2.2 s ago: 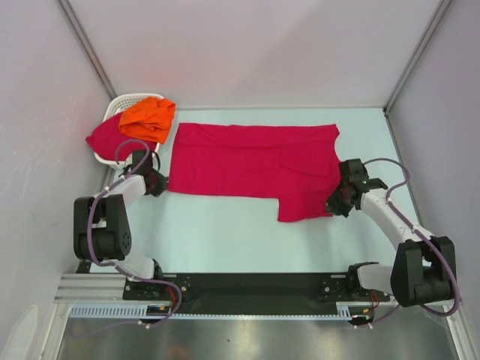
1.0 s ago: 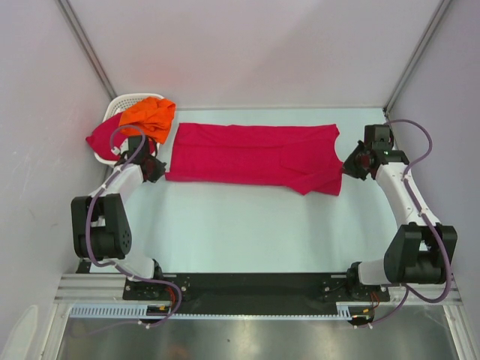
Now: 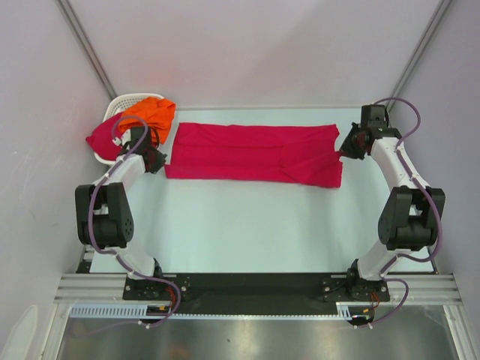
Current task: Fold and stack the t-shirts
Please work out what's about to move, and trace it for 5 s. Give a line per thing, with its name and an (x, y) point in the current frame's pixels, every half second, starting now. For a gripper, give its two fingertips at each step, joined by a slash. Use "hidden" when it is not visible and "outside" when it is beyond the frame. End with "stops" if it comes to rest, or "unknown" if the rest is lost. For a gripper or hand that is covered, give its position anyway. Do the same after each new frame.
robot's left gripper: (162, 164)/(162, 164) (163, 160)/(163, 160) (163, 157)/(163, 157) (164, 153)/(164, 153) (166, 150)/(166, 150) (167, 148)/(167, 148) (170, 146)/(170, 146) (170, 146)/(170, 146) (171, 146)/(171, 146) (167, 147)/(176, 140) (167, 132)/(187, 120)
robot's right gripper: (342, 154)/(342, 154) (341, 146)/(341, 146) (339, 143)/(339, 143) (337, 138)/(337, 138) (336, 137)/(336, 137) (336, 134)/(336, 134) (335, 131)/(335, 131) (332, 123)/(332, 123) (328, 126)/(328, 126) (325, 124)/(329, 126) (316, 107)/(335, 119)

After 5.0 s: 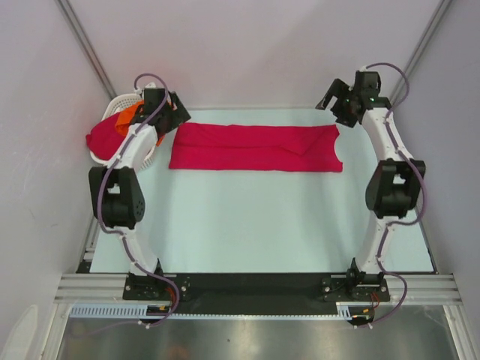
robot's left gripper: (168, 130)/(188, 117) (187, 155)/(208, 145) (186, 158)/(207, 148) (184, 156)/(205, 146) (182, 156)/(202, 145) (182, 158)/(202, 147) (185, 158)/(205, 147) (186, 159)/(206, 148) (187, 160)/(207, 150) (188, 159)/(208, 149) (191, 156)/(210, 146)
robot's right gripper: (316, 108)/(335, 120) (291, 140)/(309, 153) (295, 148)/(306, 157) (296, 146)/(302, 150) (297, 141)/(297, 141) (286, 124)/(290, 126) (282, 114)/(302, 119) (307, 131)/(326, 143) (296, 129)/(313, 141) (287, 116)/(303, 127) (281, 114)/(298, 123)

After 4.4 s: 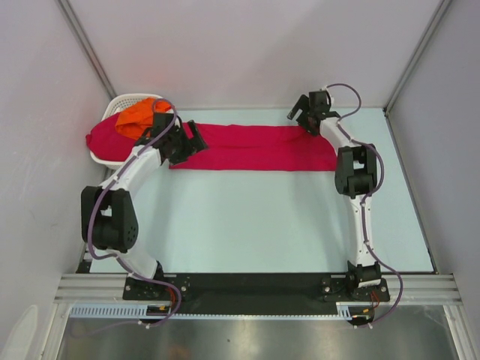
robot's left gripper: (188, 159)/(208, 148) (190, 158)/(210, 147) (193, 145)/(213, 137) (185, 143)/(207, 138) (176, 138)/(198, 132) (176, 127)/(199, 131) (208, 130)/(221, 146) (209, 136)/(220, 153) (205, 136)/(218, 151) (205, 140)/(221, 153) (214, 152)/(230, 164)
robot's right gripper: (289, 118)/(305, 129) (279, 116)/(296, 125) (308, 110)/(329, 120) (310, 137)/(328, 151) (315, 134)/(327, 152) (294, 129)/(309, 145) (286, 135)/(302, 151) (286, 131)/(300, 149) (285, 137)/(299, 154) (289, 139)/(303, 155) (294, 137)/(309, 153)

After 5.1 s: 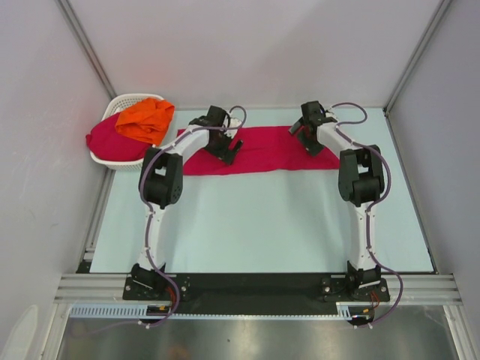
red t-shirt: (255, 149) (255, 160) (258, 175) (262, 190) (262, 200) (260, 203) stops
robot's left gripper: (215, 155)/(232, 166) (215, 182)/(236, 189) (231, 210)/(254, 211) (245, 229)/(269, 225) (256, 238)/(280, 230) (265, 242)/(289, 232) (271, 243)/(294, 231) (255, 229)/(280, 223) (215, 220)/(238, 219) (216, 252)/(229, 250) (225, 265)/(226, 264)
robot's right gripper: (295, 137)/(310, 152) (297, 134)/(314, 146) (291, 136)/(310, 145) (279, 134)/(298, 141) (263, 137)/(283, 141) (254, 138)/(274, 141) (240, 139)/(260, 141) (244, 134)/(264, 137) (271, 116)/(296, 121) (287, 200)/(310, 209) (284, 209)/(305, 218)

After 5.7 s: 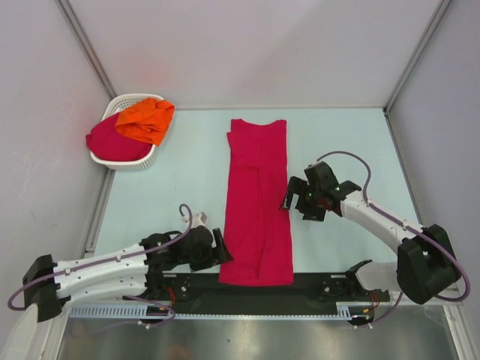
red t-shirt: (257, 206) (257, 206) (257, 206) (257, 205) (256, 200) (255, 196) stops
robot's left gripper: (212, 264)/(232, 257) (215, 166)/(230, 162) (224, 144)/(234, 140) (228, 142)/(235, 139) (233, 133)/(233, 133) (223, 129)/(235, 123) (193, 163)/(208, 158) (205, 244)/(214, 239) (207, 256)/(215, 252) (210, 258)/(218, 255) (213, 262)/(220, 259)
robot's right gripper: (280, 209)/(303, 217) (280, 143)/(298, 152) (275, 135)/(289, 142) (277, 137)/(287, 142) (278, 133)/(279, 133) (278, 116)/(293, 125) (287, 173)/(305, 180) (292, 245)/(305, 252) (289, 262)/(301, 267) (285, 258)/(295, 263) (285, 262)/(293, 266)

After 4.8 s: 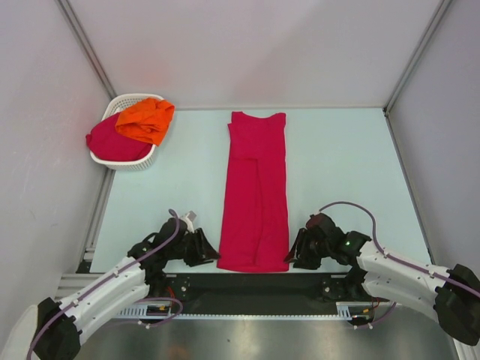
red t-shirt: (255, 196) (255, 196) (255, 196) (257, 195) (257, 187) (257, 178) (257, 175) (257, 173) (257, 171) (257, 169) (257, 166)
robot's left gripper: (212, 260)/(219, 257) (216, 265)/(220, 263) (220, 265)/(220, 265) (221, 265)/(221, 265) (224, 249)/(224, 249) (224, 233)/(224, 233) (223, 221)/(223, 221) (224, 208)/(224, 208) (222, 197)/(222, 197) (223, 187)/(223, 187) (223, 178)/(223, 178)
robot's right gripper: (285, 261)/(293, 265) (285, 264)/(289, 266) (288, 265)/(288, 265) (293, 263)/(293, 263) (291, 241)/(291, 241) (296, 229)/(296, 229) (295, 214)/(295, 214) (294, 206)/(294, 206) (291, 194)/(291, 194) (289, 182)/(289, 182) (287, 176)/(287, 176)

